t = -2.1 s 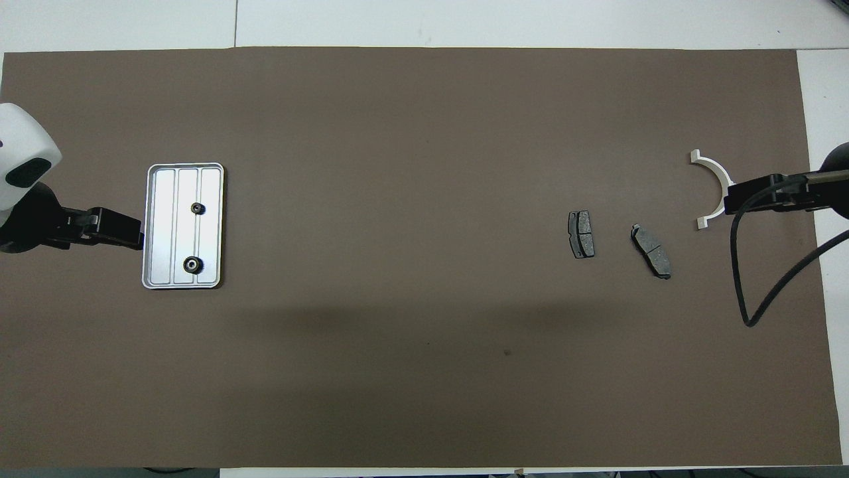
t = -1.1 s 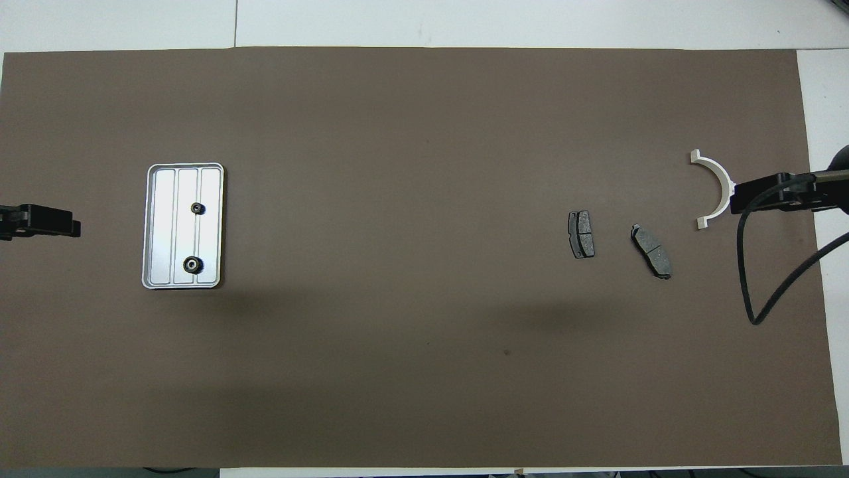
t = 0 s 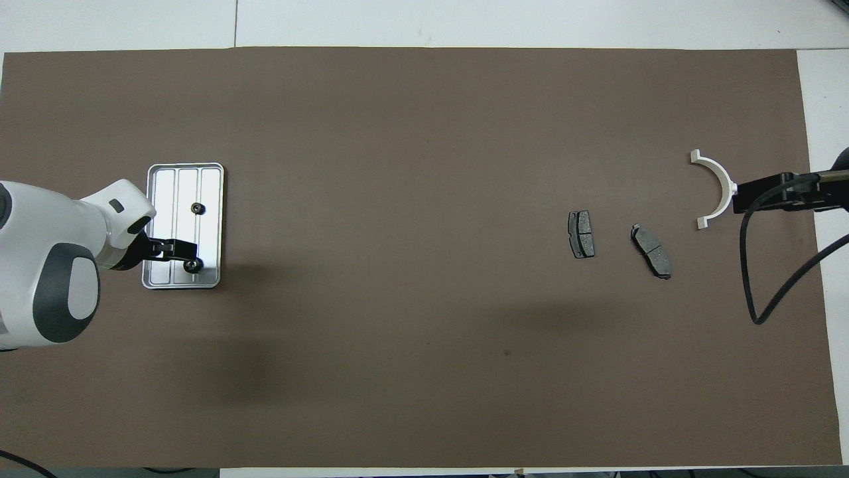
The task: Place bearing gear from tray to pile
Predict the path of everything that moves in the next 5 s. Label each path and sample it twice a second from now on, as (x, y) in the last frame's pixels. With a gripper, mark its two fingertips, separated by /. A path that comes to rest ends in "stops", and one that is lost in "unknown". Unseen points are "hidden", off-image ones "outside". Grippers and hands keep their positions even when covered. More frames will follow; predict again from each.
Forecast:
larger black bearing gear: (192, 264) (192, 264) (192, 264) (192, 264) (192, 264) (194, 264) (218, 249) (280, 201) (348, 188) (390, 195) (398, 200)
robot's left gripper: (190, 254)/(142, 254) (197, 263)/(149, 263) (212, 261)/(166, 261) (210, 262)/(164, 262) (212, 267)/(170, 268) (206, 266)/(181, 267) (200, 259)/(183, 259) (219, 189)/(199, 192) (350, 200)/(332, 202) (378, 204)/(360, 207) (380, 204)/(363, 207)
robot's right gripper: (815, 202)/(739, 204) (815, 204)/(740, 206) (814, 204)/(738, 206) (805, 206)/(731, 210) (758, 205)/(693, 206) (698, 200)/(639, 196) (683, 198)/(626, 195) stops

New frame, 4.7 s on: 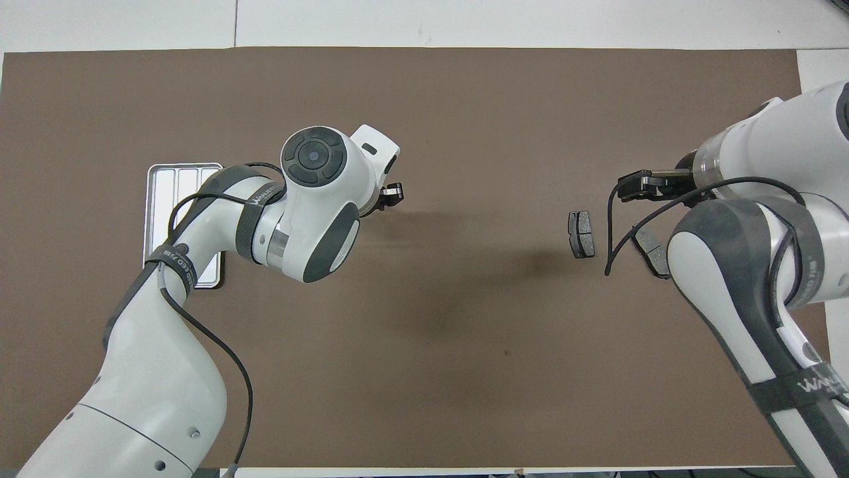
larger black bearing gear: (395, 195) (400, 204) (401, 212) (384, 217) (379, 218) hidden hidden hidden hidden hidden hidden
smaller black bearing gear: hidden hidden (198, 208) hidden (198, 208) (198, 208) (198, 208) (198, 208) (198, 208) (201, 204) (178, 175)
robot's left gripper: (379, 203)/(362, 206) (382, 209)/(365, 212) (388, 218)/(372, 222) (383, 202)/(338, 211) (211, 170)/(158, 178) (161, 171)/(108, 179) (188, 177)/(140, 185) (208, 202)/(167, 208) (213, 205)/(177, 209) (206, 206)/(194, 207) (174, 181)/(162, 183)
robot's right gripper: (683, 199)/(626, 195) (683, 199)/(626, 195) (683, 199)/(625, 195) (679, 199)/(622, 196) (574, 224)/(519, 213) (455, 253)/(408, 235) (418, 242)/(376, 222) (403, 227)/(363, 206) (401, 218)/(361, 195) (402, 218)/(363, 195) (410, 232)/(371, 213)

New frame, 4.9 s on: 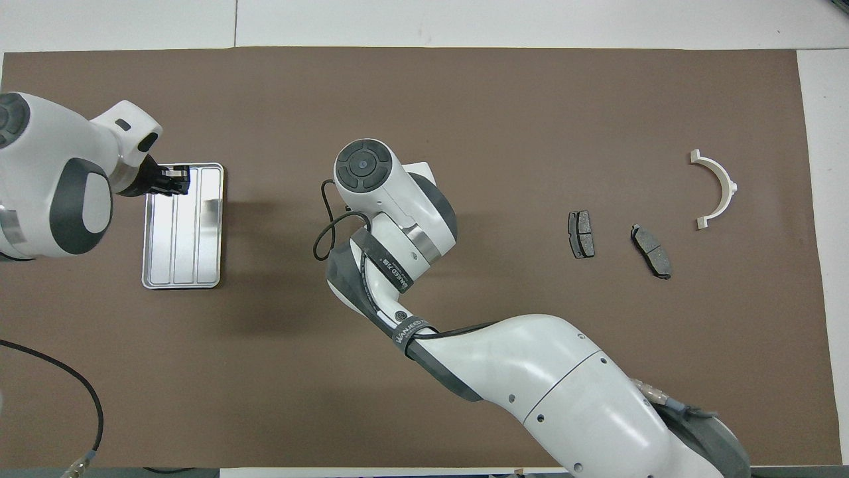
larger black bearing gear: hidden hidden hidden hidden hidden (630, 131) (621, 141) (614, 149) (614, 150) hidden hidden
smaller black bearing gear: (180, 179) (162, 150) (163, 147) (190, 147) (245, 150) (393, 186) (412, 197) (429, 207) (434, 210) hidden (405, 219)
robot's left gripper: (182, 188)/(170, 189) (165, 159)/(152, 161) (167, 159)/(155, 162) (193, 160)/(180, 162) (243, 162)/(230, 165) (375, 198)/(362, 201) (401, 204)/(389, 207) (410, 217)/(399, 220) (411, 217)/(400, 220) (415, 207)/(376, 215) (317, 147)/(268, 160)
robot's right gripper: (410, 231)/(371, 211) (403, 237)/(367, 219) (391, 229)/(373, 220) (393, 228)/(379, 221) (503, 186)/(483, 182) (653, 145)/(634, 146) (636, 158)/(620, 160) (630, 157)/(614, 159) (641, 156)/(603, 161) (629, 161)/(577, 165) (522, 202)/(471, 190)

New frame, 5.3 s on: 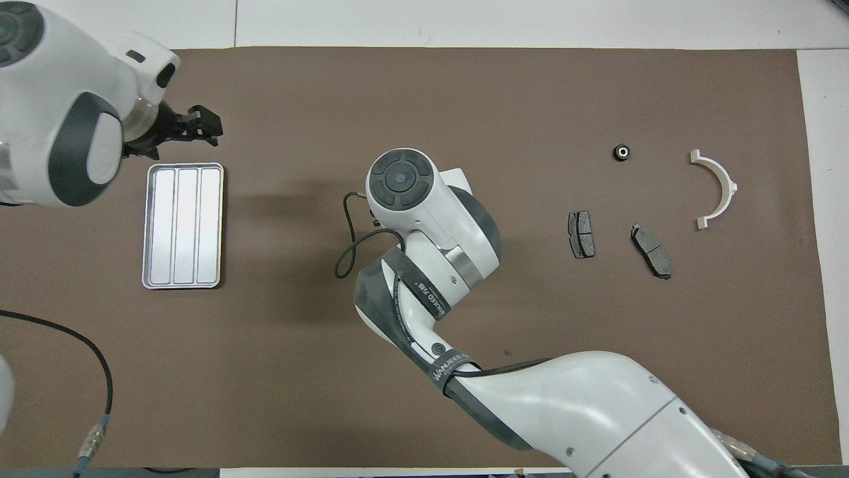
robot's left gripper: (209, 139)/(155, 152) (101, 122)/(40, 140) (88, 166)/(22, 180) (44, 181)/outside outside (89, 173)/(20, 185) (97, 192)/(28, 201) (116, 203)/(46, 209) (118, 212)/(48, 218) (117, 214)/(47, 219) (120, 220)/(50, 225)
robot's right gripper: (439, 240)/(396, 221) (423, 225)/(383, 205) (424, 224)/(389, 205) (414, 216)/(397, 207) (410, 212)/(403, 208) (428, 213)/(421, 209) (491, 180)/(482, 179) (589, 139)/(580, 139) (594, 141)/(585, 142) (593, 142)/(578, 144) (610, 139)/(565, 143)

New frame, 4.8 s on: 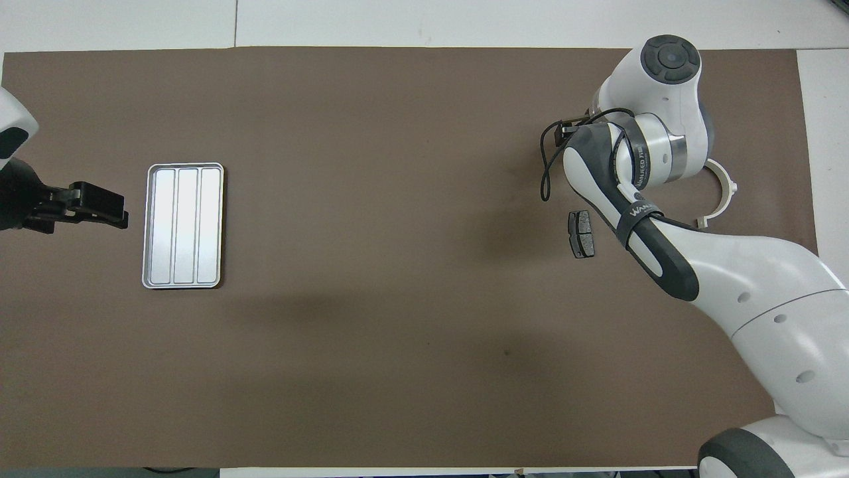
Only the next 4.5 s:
robot's right gripper: (600, 142)/(566, 145) (618, 138)/(572, 142) (640, 136)/(591, 140) (678, 146)/(621, 151) (738, 209)/(667, 210) (794, 257)/(715, 256) (801, 244)/(720, 244) (800, 242)/(719, 242) (792, 243)/(712, 242) (791, 243)/(711, 243)

